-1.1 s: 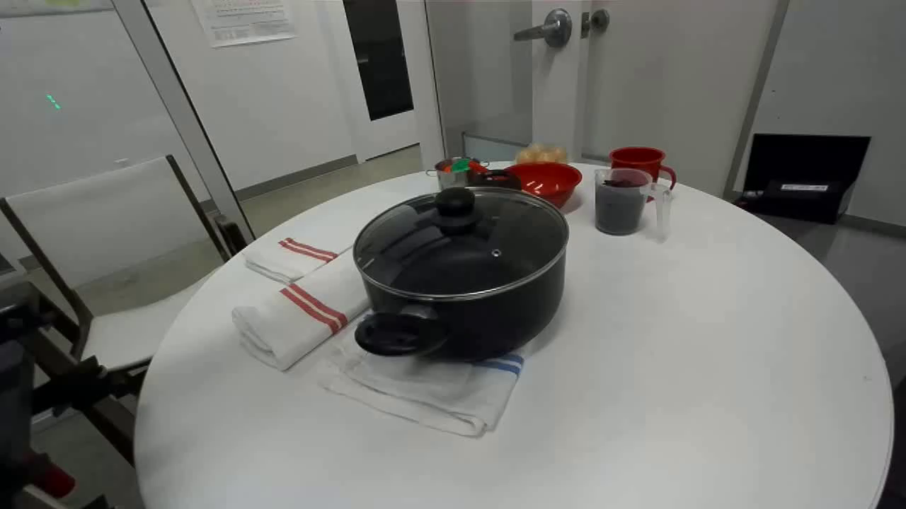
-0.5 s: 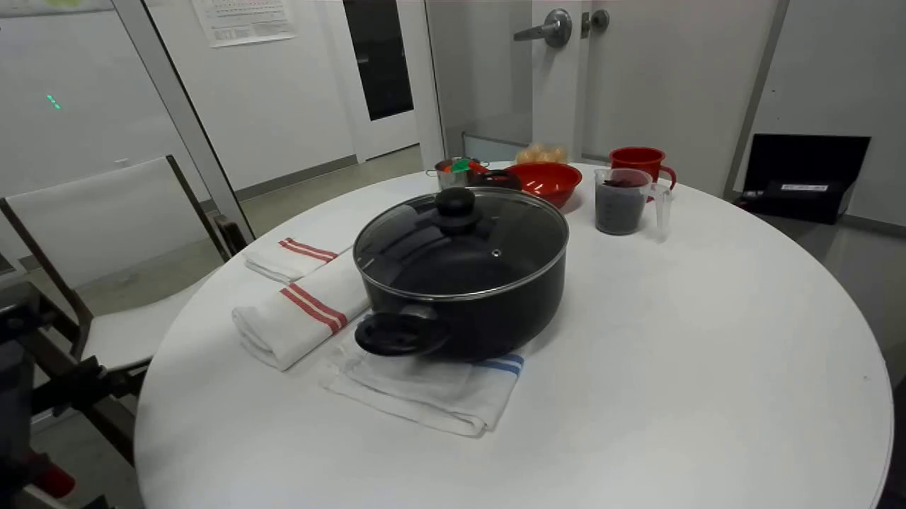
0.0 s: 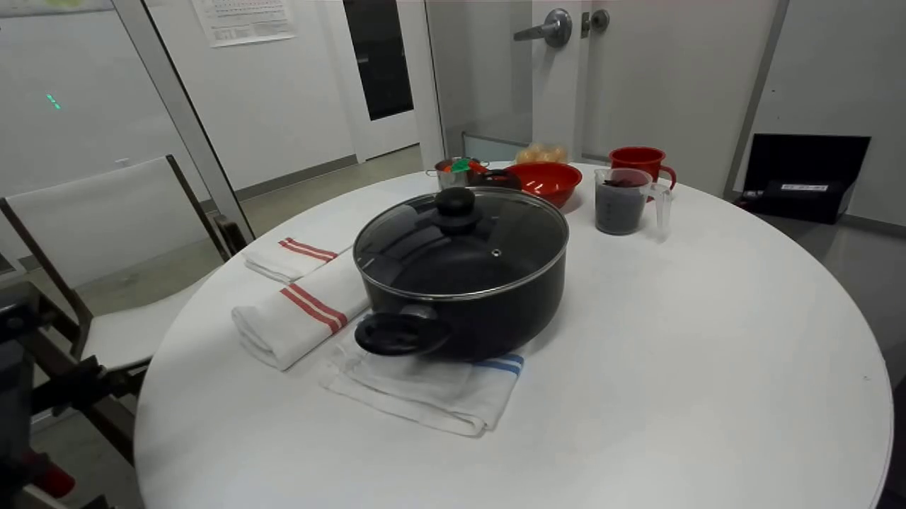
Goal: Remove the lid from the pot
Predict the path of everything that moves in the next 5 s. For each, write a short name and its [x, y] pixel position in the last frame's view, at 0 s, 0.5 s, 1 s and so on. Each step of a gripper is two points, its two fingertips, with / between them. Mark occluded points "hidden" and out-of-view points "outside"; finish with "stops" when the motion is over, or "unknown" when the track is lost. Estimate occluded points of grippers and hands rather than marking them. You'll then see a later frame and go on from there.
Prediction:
gripper: outside outside [491, 0]/[398, 1] [490, 82]/[410, 70] [492, 138]/[415, 126] [484, 167]/[410, 156] [478, 190]/[408, 178] [486, 203]/[417, 192] [481, 211]/[426, 202] [473, 213]/[437, 207] [476, 207]/[439, 201]

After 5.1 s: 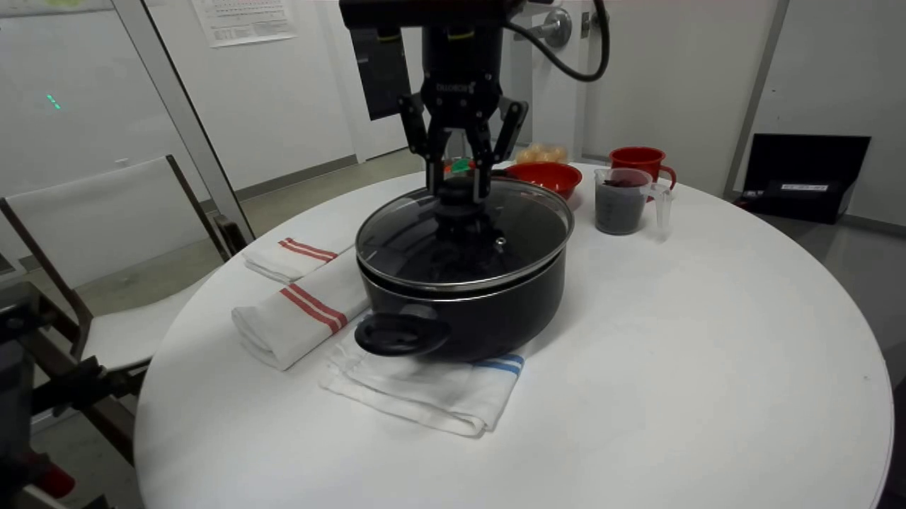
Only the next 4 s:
glass pot lid with black knob: [464, 230] [460, 185] [419, 139] [391, 150] [363, 161] [346, 175] [352, 197] [359, 219] [362, 232]
gripper: [477, 203]/[440, 197] [474, 150]/[435, 148] [434, 107]/[396, 108] [394, 94]/[359, 95] [372, 125]/[341, 124] [360, 158]/[332, 158] [373, 188]/[347, 190] [375, 210]/[350, 214] [378, 207]/[344, 214]

